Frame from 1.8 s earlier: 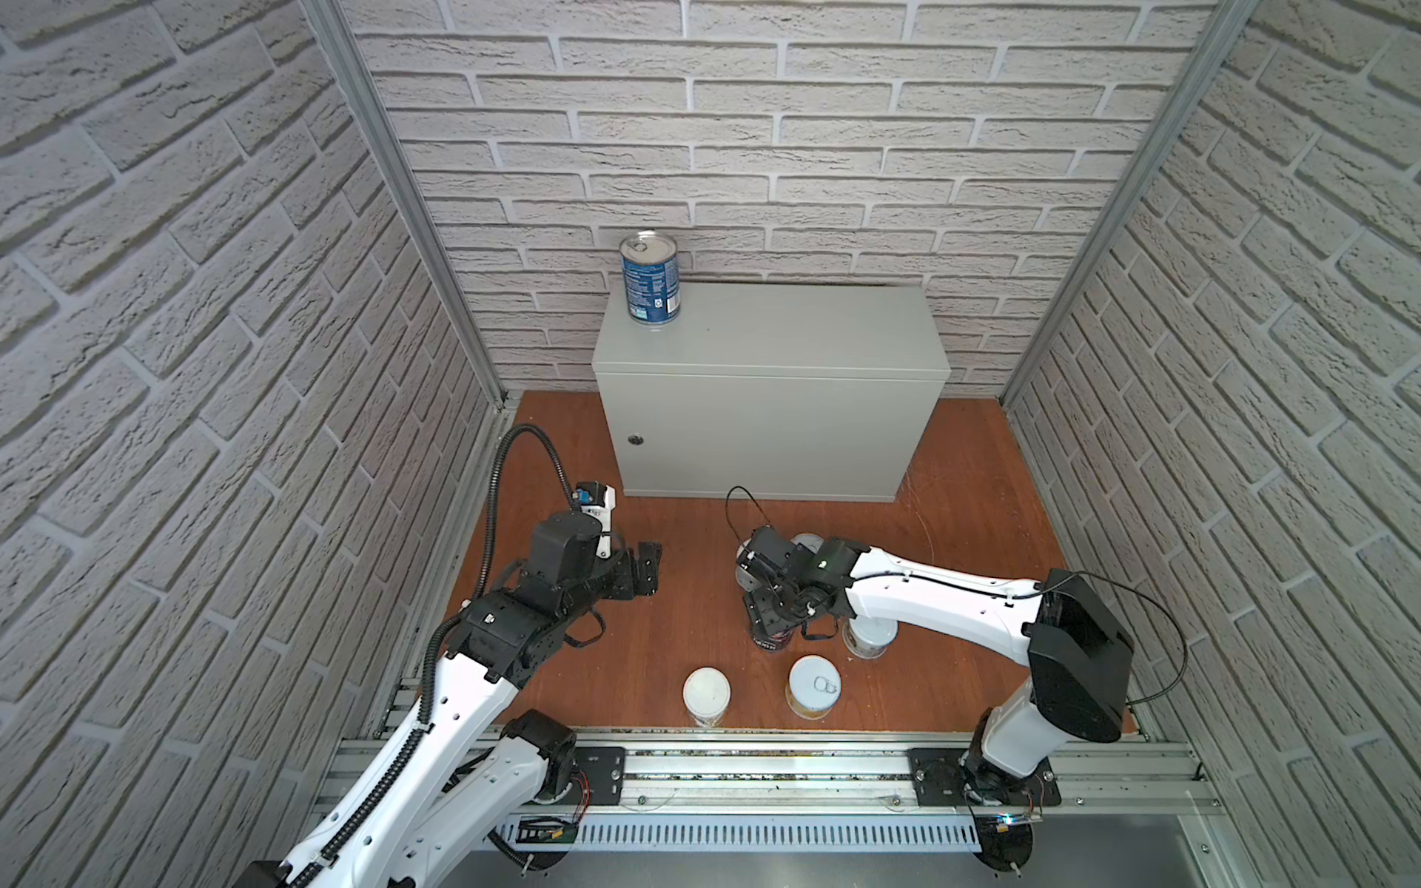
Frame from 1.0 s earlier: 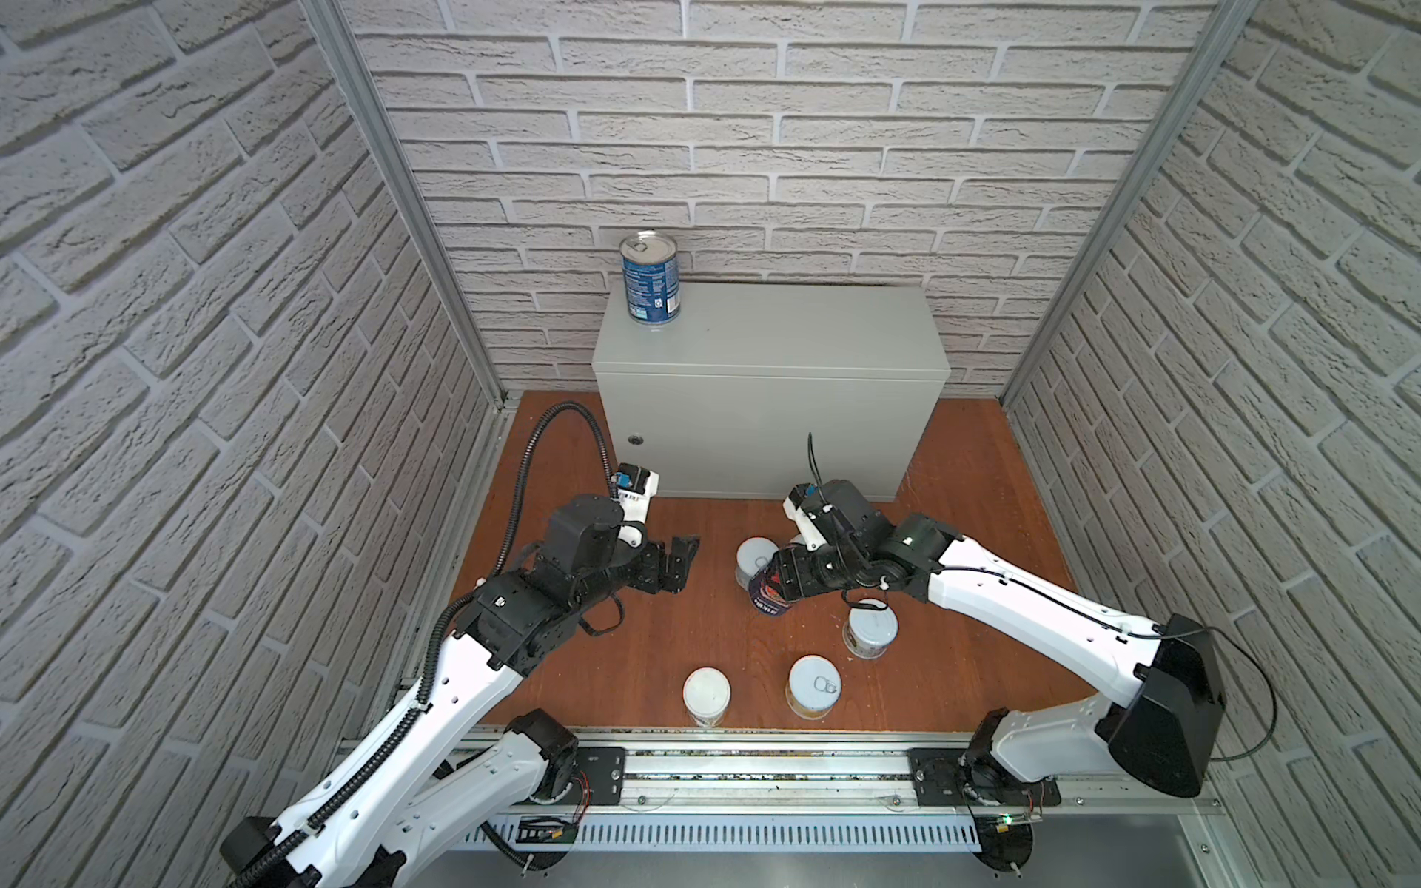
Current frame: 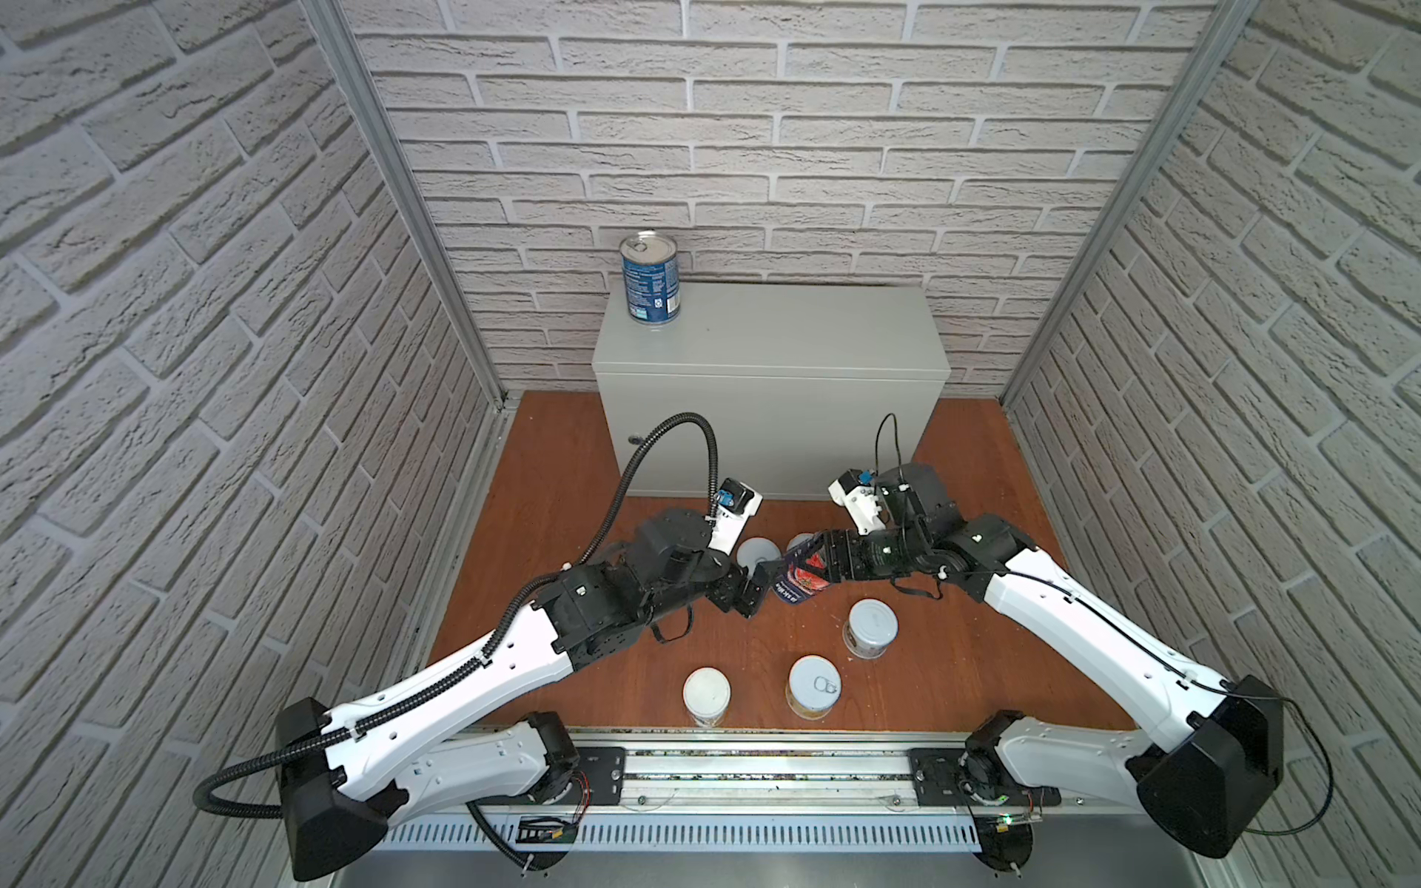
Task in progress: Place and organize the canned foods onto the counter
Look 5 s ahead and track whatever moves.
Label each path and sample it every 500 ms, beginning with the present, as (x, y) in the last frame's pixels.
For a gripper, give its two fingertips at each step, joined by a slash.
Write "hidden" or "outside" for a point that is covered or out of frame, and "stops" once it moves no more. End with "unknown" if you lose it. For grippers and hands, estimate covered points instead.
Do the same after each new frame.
robot's left gripper: (731, 526)/(783, 566) (759, 535)/(804, 582) (760, 548)/(803, 595) (776, 551)/(816, 598) (781, 552)/(821, 599) (791, 553)/(829, 600) (795, 559)/(827, 603) (798, 565)/(826, 605) (797, 563)/(827, 599) (797, 559)/(830, 592) (788, 557)/(824, 584)

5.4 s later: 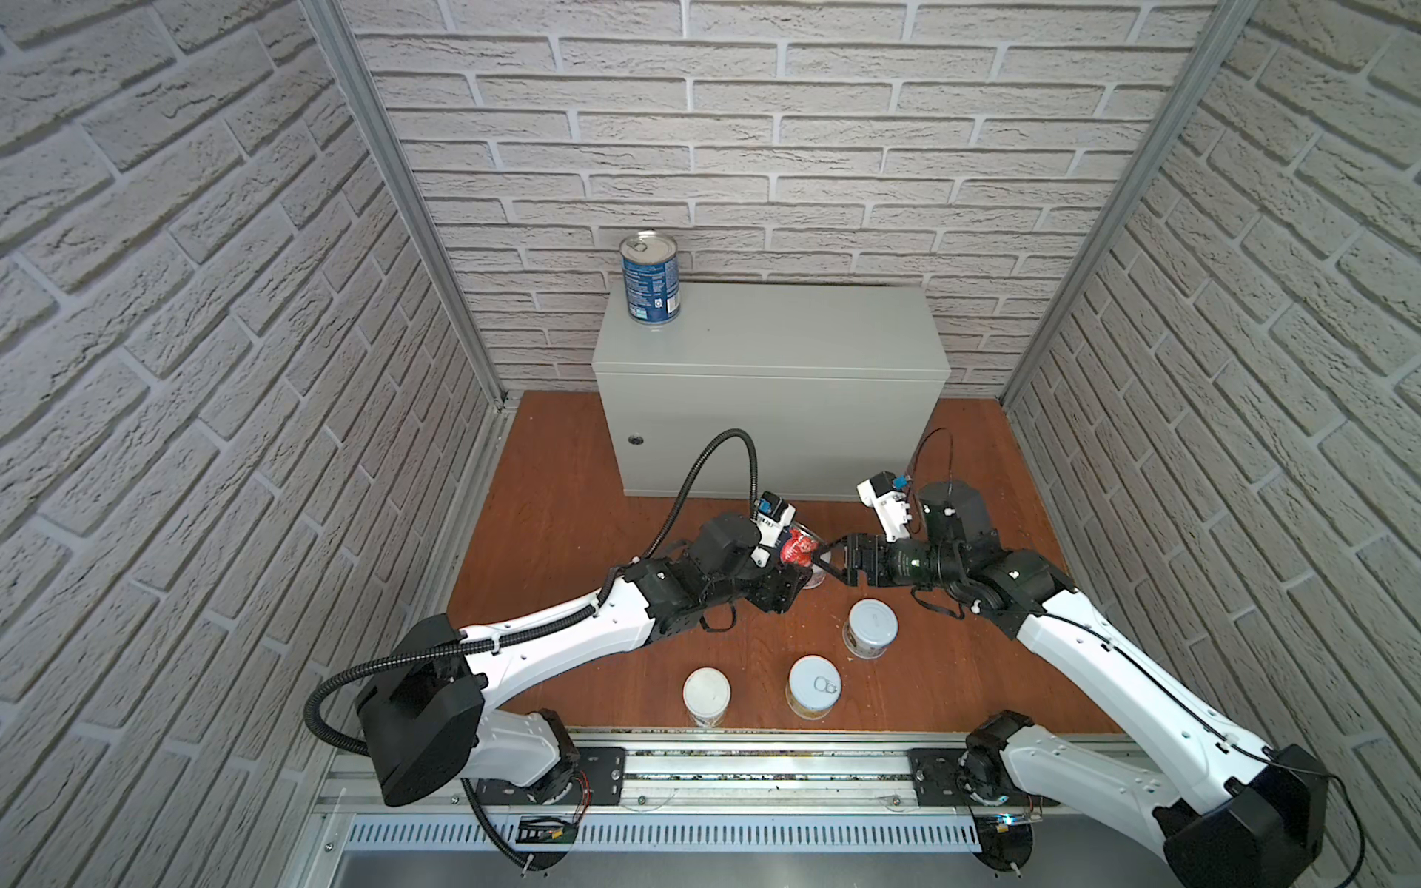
dark blue can with red tomato label: (793, 555) (786, 546) (780, 530) (776, 500) (736, 440) (683, 365) (659, 325) (649, 311) (638, 309) stops
robot's left gripper: (772, 551)/(809, 574) (762, 541)/(801, 563) (749, 515)/(789, 541) (754, 491)/(795, 519) (710, 430)/(758, 454) (631, 354)/(686, 366) (633, 310)/(687, 324) (619, 305)/(669, 315) (611, 308)/(658, 314) (614, 301)/(659, 306) (603, 317)/(663, 325)
robot's right gripper: (812, 557)/(845, 558) (827, 578)/(860, 577) (822, 573)/(850, 568) (812, 568)/(836, 561) (810, 565)/(833, 557) (821, 575)/(845, 565) (827, 581)/(853, 572) (845, 594)/(876, 583) (852, 601)/(885, 591) stops

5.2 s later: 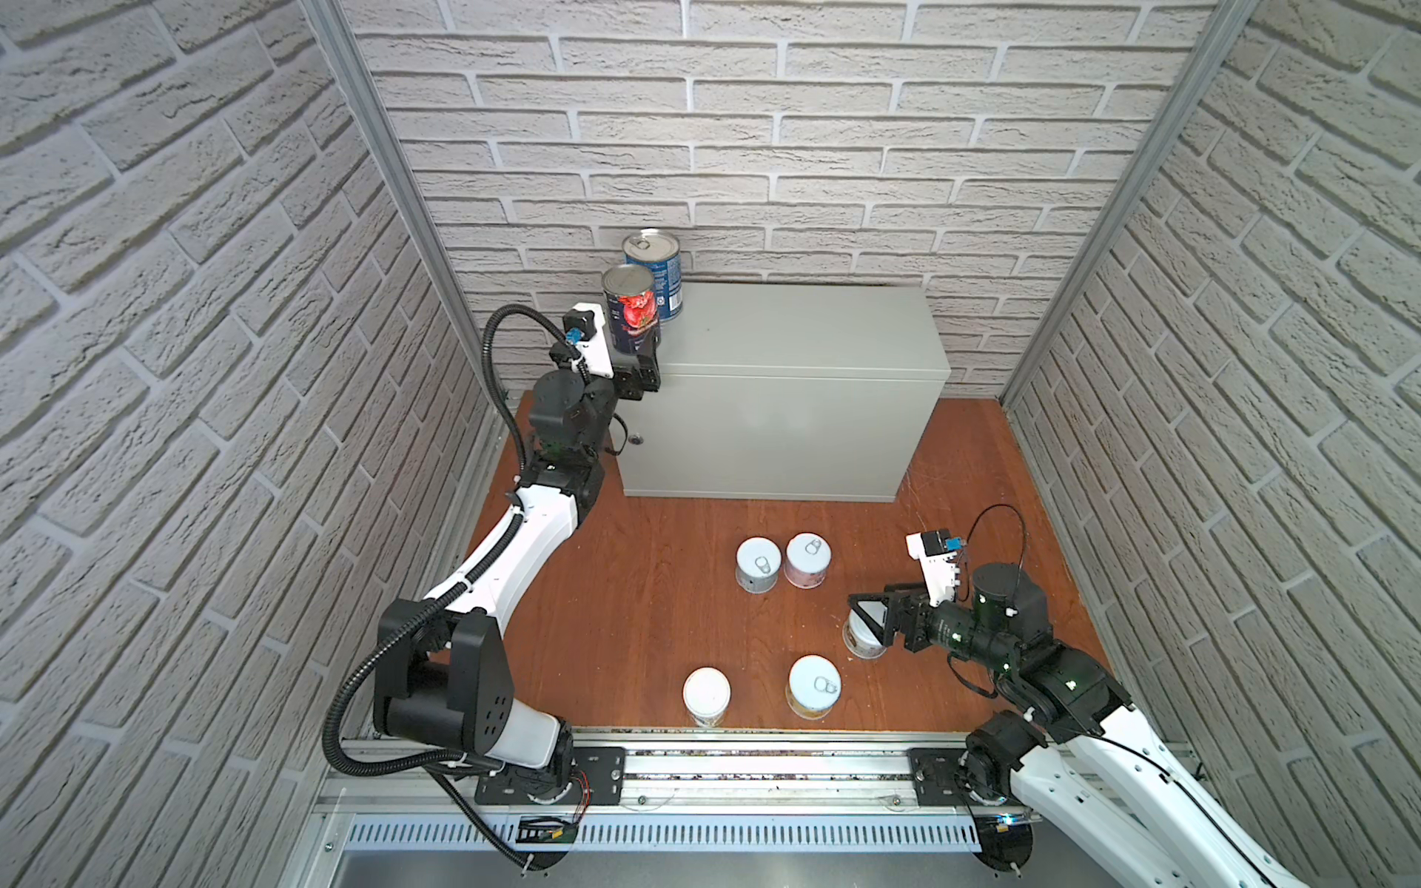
robot's left gripper: (592, 325)/(653, 331) (618, 376)/(686, 381) (591, 460)/(656, 457) (559, 513)/(617, 495) (555, 543)/(608, 521) stops
robot's right gripper: (849, 601)/(883, 591) (840, 596)/(874, 586) (843, 585)/(878, 577) (779, 621)/(818, 603) (703, 682)/(744, 646) (690, 716)/(730, 673) (691, 717)/(731, 676) (688, 710)/(723, 674) (689, 707)/(723, 674) (703, 699)/(738, 666) (710, 687)/(743, 660)

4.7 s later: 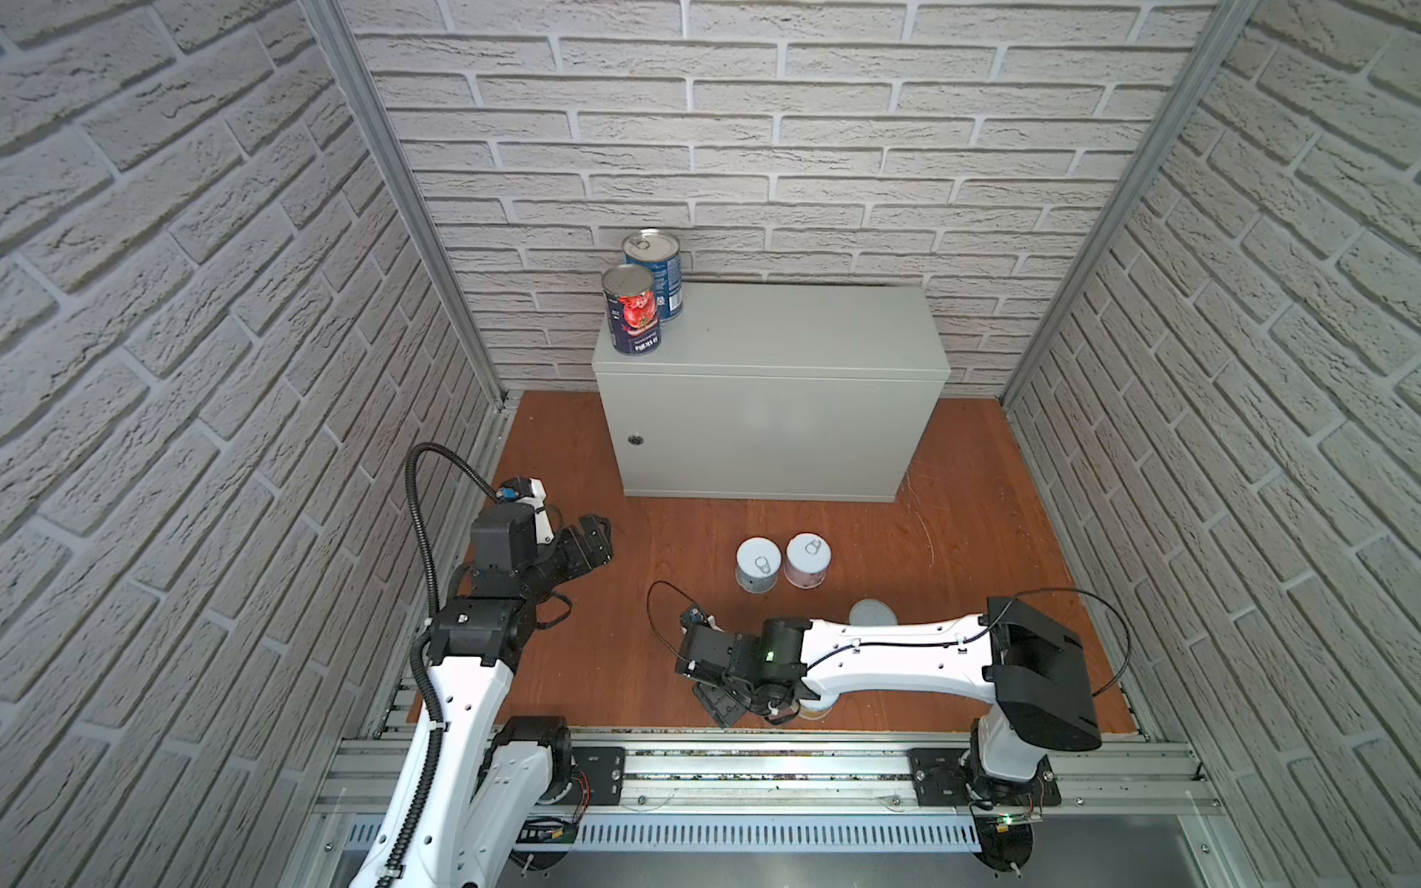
yellow can with white lid: hidden hidden (738, 613) (765, 580) (805, 567) (831, 567) stops
robot's left gripper: (555, 545)/(608, 523) (555, 544)/(608, 523) (570, 527)/(624, 524) (622, 516)/(672, 528) (725, 528)/(773, 558) (776, 527)/(815, 570) (794, 544)/(828, 594) (813, 562)/(844, 616) (824, 555)/(856, 610) (827, 562)/(856, 615) (828, 567)/(850, 607)
robot's right gripper: (709, 696)/(741, 665) (714, 675)/(748, 650) (726, 611)/(761, 594) (768, 559)/(801, 549) (813, 559)/(843, 555) (827, 570)/(854, 568) stops

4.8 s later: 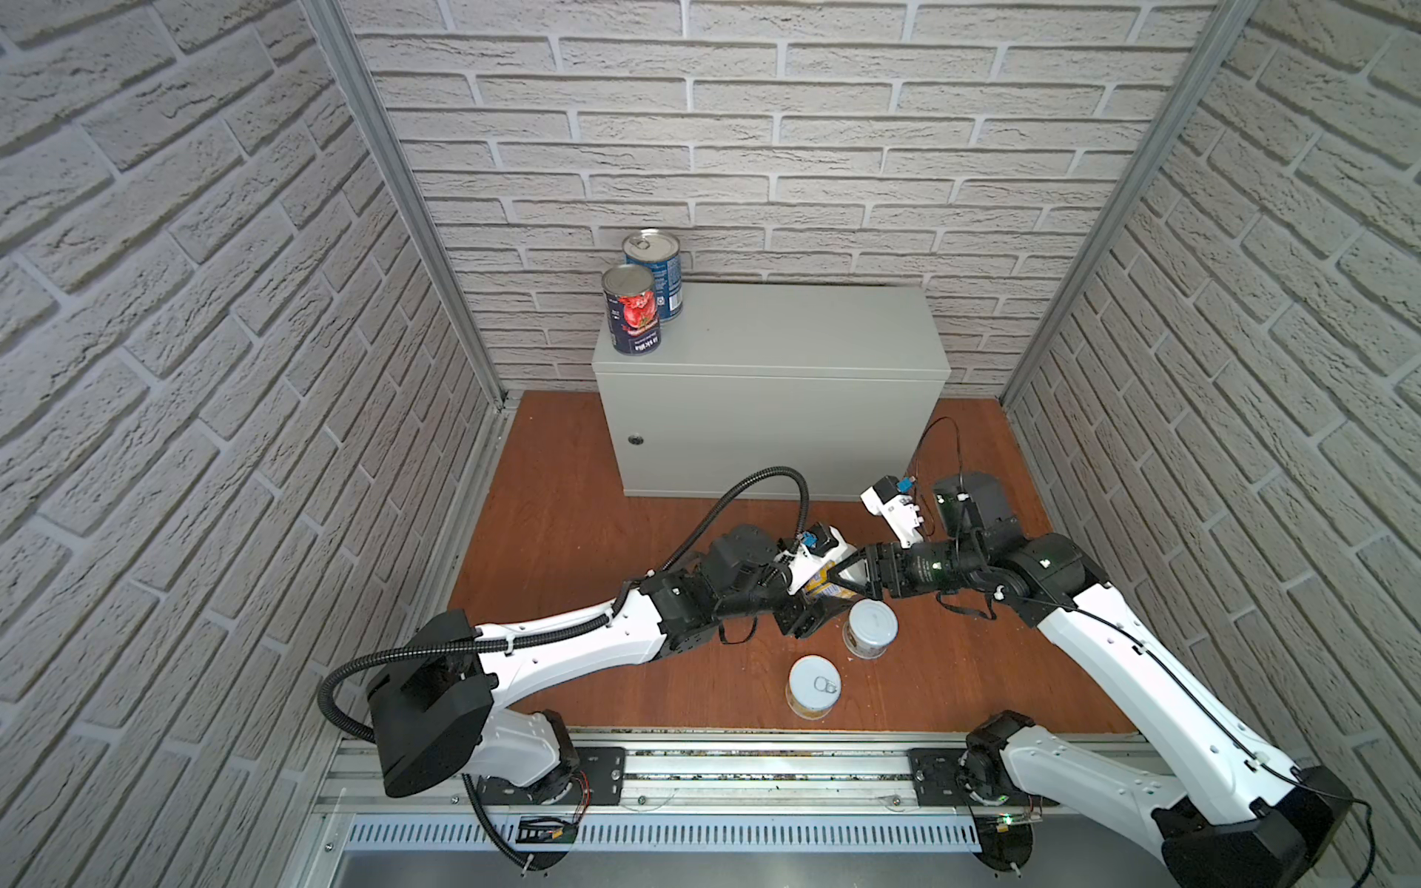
yellow can with white lid: (835, 575) (838, 574) (832, 561) (819, 545) (815, 542) (825, 532) (807, 479) (808, 437) (814, 382) (810, 320) (781, 294)
robot's left gripper: (827, 564)/(851, 606) (828, 565)/(851, 604) (818, 549)/(846, 582) (799, 538)/(830, 565) (796, 536)/(828, 562) (807, 530)/(839, 556) (788, 477)/(824, 496) (779, 445)/(818, 461) (793, 381)/(836, 401) (778, 315)/(822, 339) (734, 269)/(778, 285)
robot's right gripper: (831, 575)/(855, 573) (832, 576)/(858, 573) (836, 575)/(869, 569) (845, 576)/(881, 569) (853, 591)/(889, 586) (850, 591)/(885, 588) (856, 582)/(889, 579) (867, 596)/(899, 593) (872, 605)/(903, 603) (879, 614)/(910, 612) (881, 618)/(914, 617)

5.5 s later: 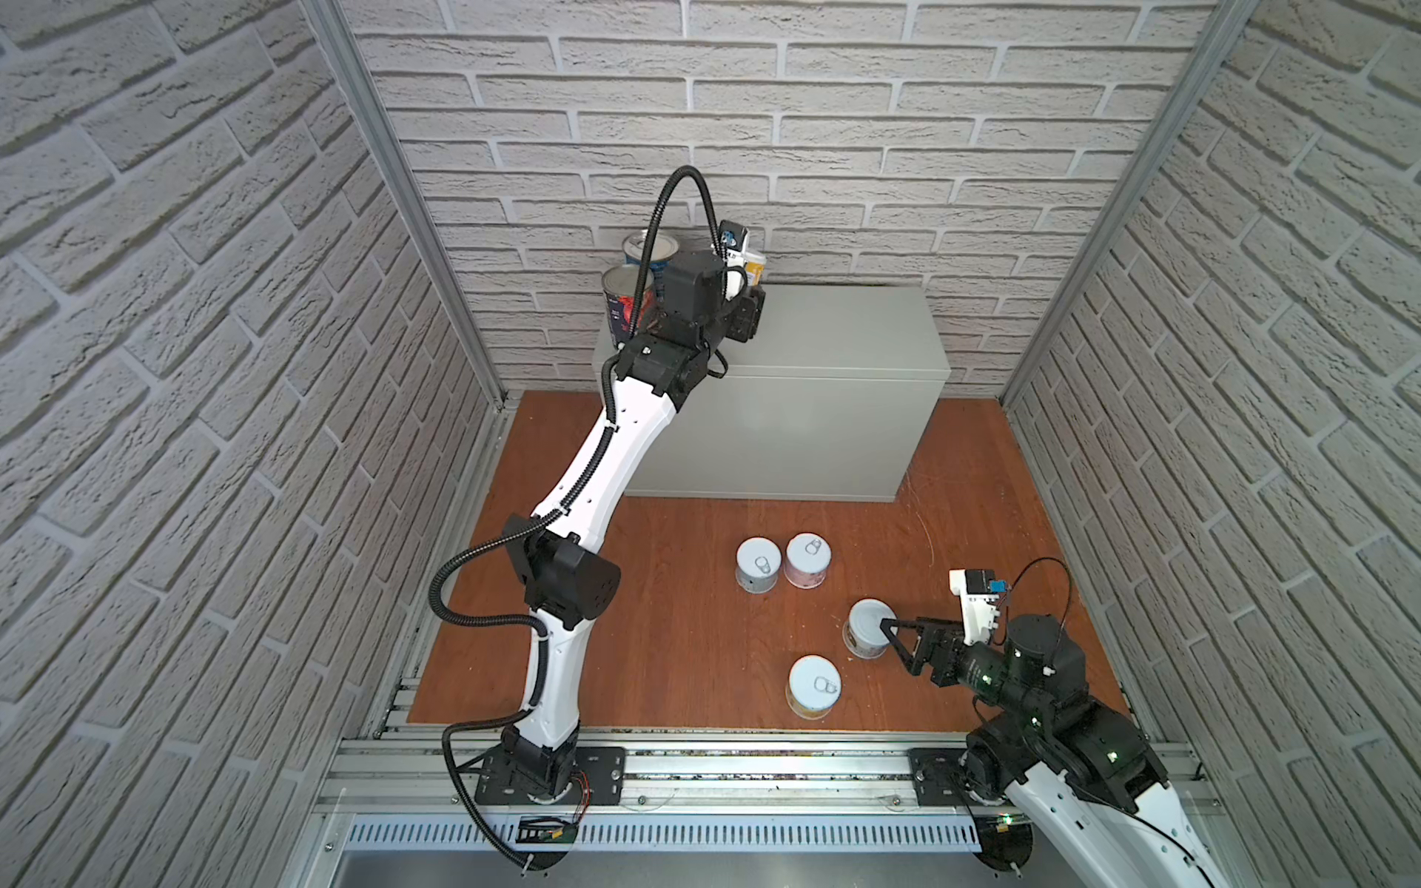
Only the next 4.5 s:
yellow can with white lid: (746, 280) (746, 287) (730, 292) (722, 295) stops
robot's left gripper: (718, 274)/(760, 287) (718, 280)/(759, 293) (709, 290)/(748, 301) (703, 291)/(758, 304) (701, 302)/(758, 314) (697, 318)/(758, 328) (697, 362)/(762, 379) (660, 418)/(728, 433) (640, 521)/(701, 531) (656, 551)/(713, 562)
robot's right gripper: (882, 624)/(915, 623) (882, 625)/(915, 625) (882, 625)/(915, 625) (880, 626)/(913, 626) (880, 624)/(915, 626) (883, 627)/(919, 630) (873, 626)/(914, 631) (844, 625)/(891, 619) (805, 661)/(855, 645) (790, 680)/(843, 661)

